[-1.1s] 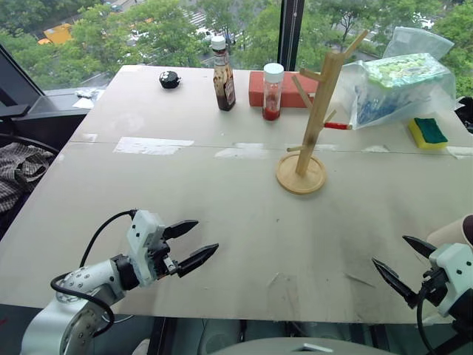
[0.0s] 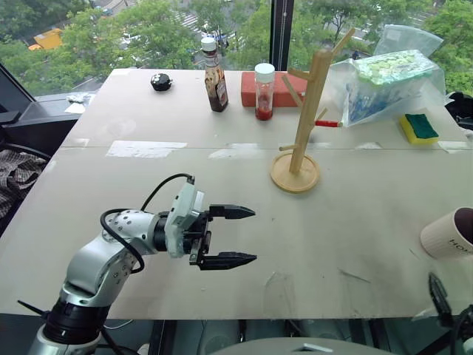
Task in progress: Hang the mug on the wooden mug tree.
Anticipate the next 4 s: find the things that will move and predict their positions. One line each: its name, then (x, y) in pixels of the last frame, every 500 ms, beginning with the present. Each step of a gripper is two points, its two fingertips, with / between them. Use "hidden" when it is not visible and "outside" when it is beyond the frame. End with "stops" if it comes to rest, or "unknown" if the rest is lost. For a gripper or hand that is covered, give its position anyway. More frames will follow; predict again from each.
cream mug with dark purple interior: (455, 234) (455, 234) (455, 234) (455, 234) (442, 218) (385, 163) (347, 138) (328, 139) (325, 150)
wooden mug tree: (308, 120) (308, 120) (308, 120) (308, 120) (308, 120) (309, 119) (315, 114) (321, 113) (340, 114)
left gripper: (256, 214)/(257, 257) (257, 208)/(260, 252) (259, 205)/(263, 247) (261, 202)/(266, 244) (257, 193)/(264, 235) (231, 177)/(240, 212) (220, 180)/(231, 213) (216, 182)/(228, 215) (208, 180)/(222, 214)
right gripper: (430, 273)/(472, 258) outside outside outside outside (399, 158)/(401, 150) (354, 136)/(357, 130) (340, 135)/(343, 125) (350, 149)/(353, 128)

